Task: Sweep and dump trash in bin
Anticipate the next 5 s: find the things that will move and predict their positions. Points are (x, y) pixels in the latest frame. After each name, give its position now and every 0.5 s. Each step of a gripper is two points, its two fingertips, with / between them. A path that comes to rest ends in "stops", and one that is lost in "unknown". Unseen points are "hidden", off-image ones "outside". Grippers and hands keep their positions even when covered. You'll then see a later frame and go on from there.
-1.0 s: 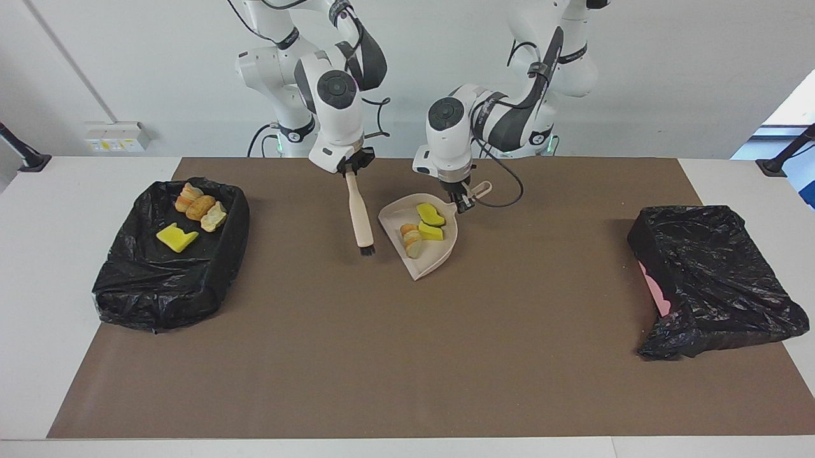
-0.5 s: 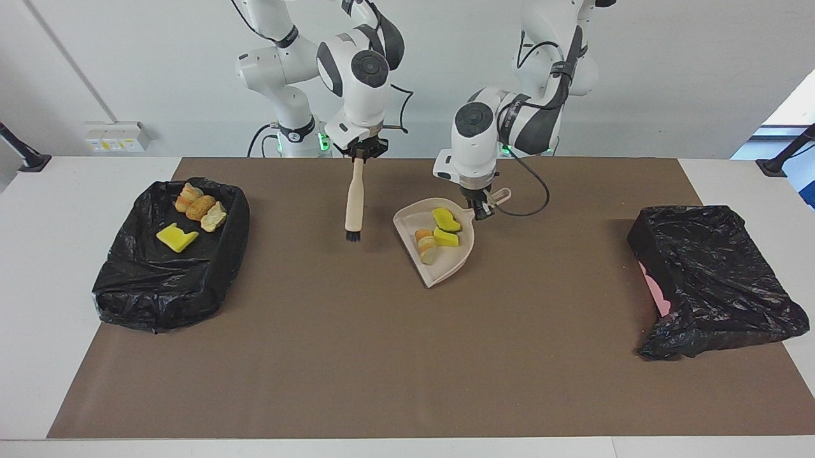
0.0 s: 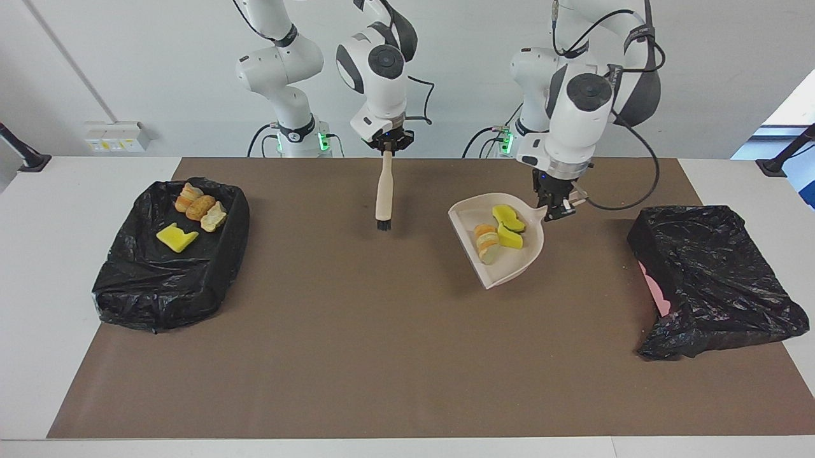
beige hand brush: (385, 192) (399, 195) stops
beige dustpan: (499, 235) (605, 230) (702, 229) (756, 232) (775, 227) (778, 221) (756, 223) (703, 243) (622, 265) (532, 279) (461, 286)
ridged bread piece: (486, 243) (592, 235) (679, 236) (702, 247) (682, 256) (674, 260) (674, 260) (674, 260) hidden (674, 260) (674, 260)
long yellow sponge piece: (508, 218) (607, 209) (697, 207) (742, 211) (749, 211) (731, 216) (703, 226) hidden (703, 226) stops
short yellow sponge piece: (509, 237) (617, 228) (708, 227) (740, 236) (726, 246) (697, 260) (697, 260) hidden (697, 260) stops
robot's left gripper: (543, 210)/(550, 220) (658, 200)/(668, 210) (760, 190)/(773, 199) outside outside outside outside (747, 194)/(761, 203) (643, 216)/(657, 222) (530, 233)/(543, 236) (449, 240)/(462, 240)
robot's right gripper: (384, 153)/(393, 154) (396, 163)/(405, 163) (396, 165)/(405, 166) (391, 167)/(418, 168) (357, 191)/(391, 194) (318, 194)/(356, 197) (267, 185)/(308, 189) (195, 153)/(240, 156) (167, 143)/(214, 145) (164, 137)/(211, 140) (169, 136)/(216, 139)

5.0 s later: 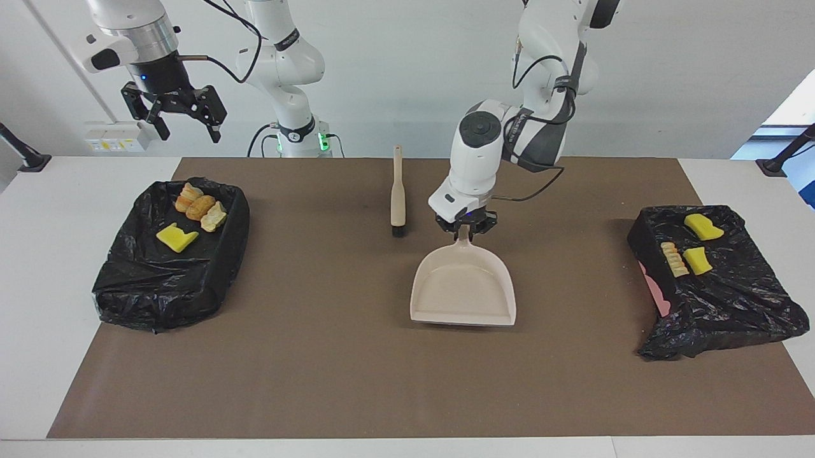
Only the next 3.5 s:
beige dustpan: (463, 284) (431, 304) (417, 313) stops
robot's left gripper: (455, 239)/(467, 239) (411, 265)/(423, 264) (406, 269)/(419, 268) (398, 266)/(425, 266) (419, 240)/(457, 238) (503, 202)/(545, 203) (571, 161)/(617, 164) (613, 121)/(660, 127)
robot's right gripper: (169, 137)/(216, 140) (171, 133)/(217, 136) (187, 129)/(233, 132) (187, 130)/(233, 133) (186, 129)/(232, 132) (178, 130)/(225, 132) stops

